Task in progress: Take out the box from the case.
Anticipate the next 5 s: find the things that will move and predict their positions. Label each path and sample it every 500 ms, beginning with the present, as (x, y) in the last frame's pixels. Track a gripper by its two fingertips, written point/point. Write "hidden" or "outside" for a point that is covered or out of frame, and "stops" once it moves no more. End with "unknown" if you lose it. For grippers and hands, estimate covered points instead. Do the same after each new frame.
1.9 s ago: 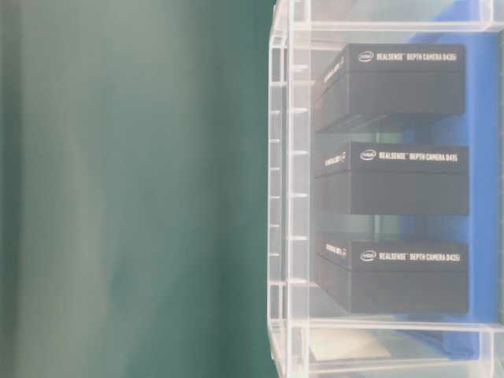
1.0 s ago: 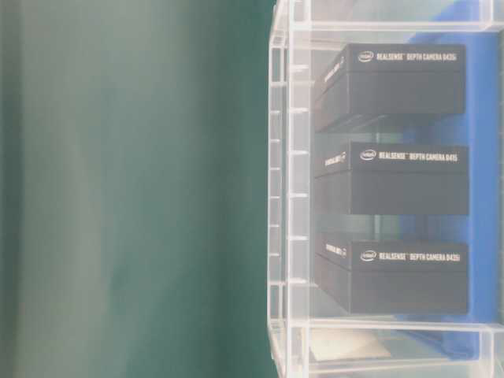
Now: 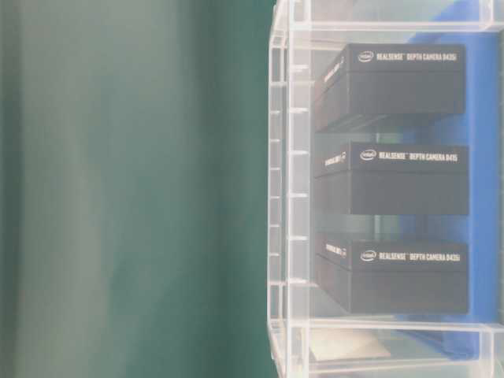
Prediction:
robot's right gripper: outside outside outside outside outside outside outside outside outside outside (226, 85)/(230, 1)

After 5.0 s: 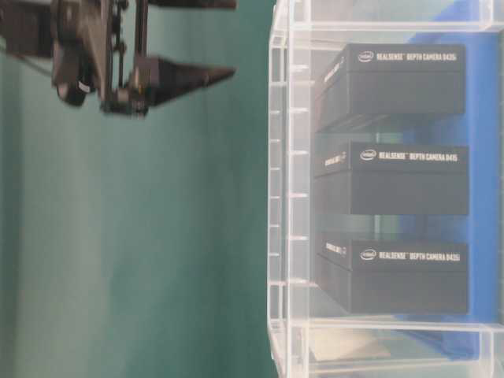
robot's right gripper: (226, 88)/(230, 4) (224, 173)/(234, 88) (227, 234)/(241, 145) (232, 235)/(244, 146) (232, 235)/(244, 146) (232, 235)/(244, 146) (240, 236)/(251, 147) (267, 230)/(274, 141) (295, 227)/(303, 141) (315, 232)/(324, 148) (338, 233)/(343, 148)

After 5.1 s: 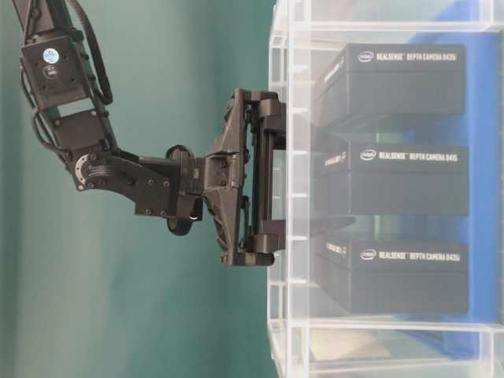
black RealSense D415 camera box: (393, 178) (393, 178) (393, 180) (371, 177) (348, 173) (267, 169) (199, 162) (176, 159) (175, 158) (173, 157) (171, 160)
robot's right gripper: (340, 233)/(345, 148) (347, 233)/(352, 149) (347, 221)/(352, 160) (347, 214)/(351, 153) (299, 212)/(302, 151) (226, 214)/(228, 151) (149, 199)/(152, 135) (128, 195)/(132, 131) stops

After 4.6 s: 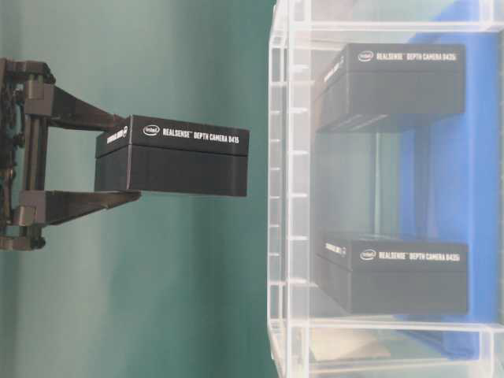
black RealSense D415 camera box: (173, 157) (170, 161) (167, 164) (153, 150) (132, 119) (152, 108) (306, 128) (461, 148) (478, 147) (476, 140) (482, 137)
robot's right gripper: (128, 195)/(132, 131) (128, 195)/(132, 131) (119, 205)/(124, 136) (89, 208)/(95, 118) (41, 198)/(53, 79) (36, 194)/(49, 69) (183, 225)/(184, 98) (461, 230)/(463, 95) outside outside (488, 236)/(492, 54)

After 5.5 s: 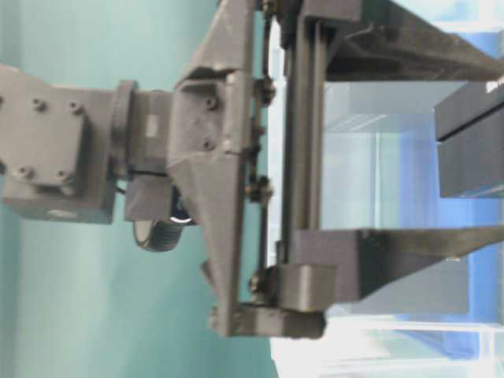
robot's right gripper: (480, 249)/(489, 67) (316, 226)/(331, 45) (170, 215)/(184, 40) (175, 182)/(179, 8) (201, 23)/outside outside outside outside outside stops

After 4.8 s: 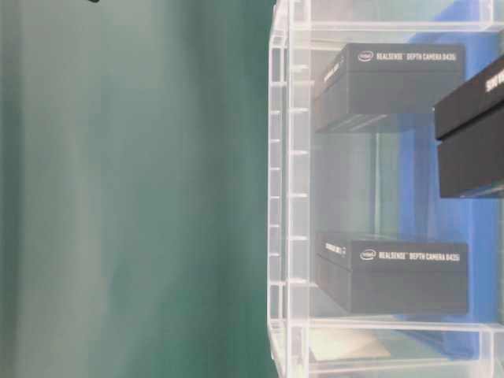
robot's left gripper: outside outside (188, 371)/(174, 283) (184, 315)/(172, 227) (193, 308)/(183, 220) (193, 309)/(183, 220) (194, 308)/(183, 219) (196, 308)/(186, 219) (209, 302)/(200, 213) (264, 309)/(260, 219) (316, 307)/(315, 218)

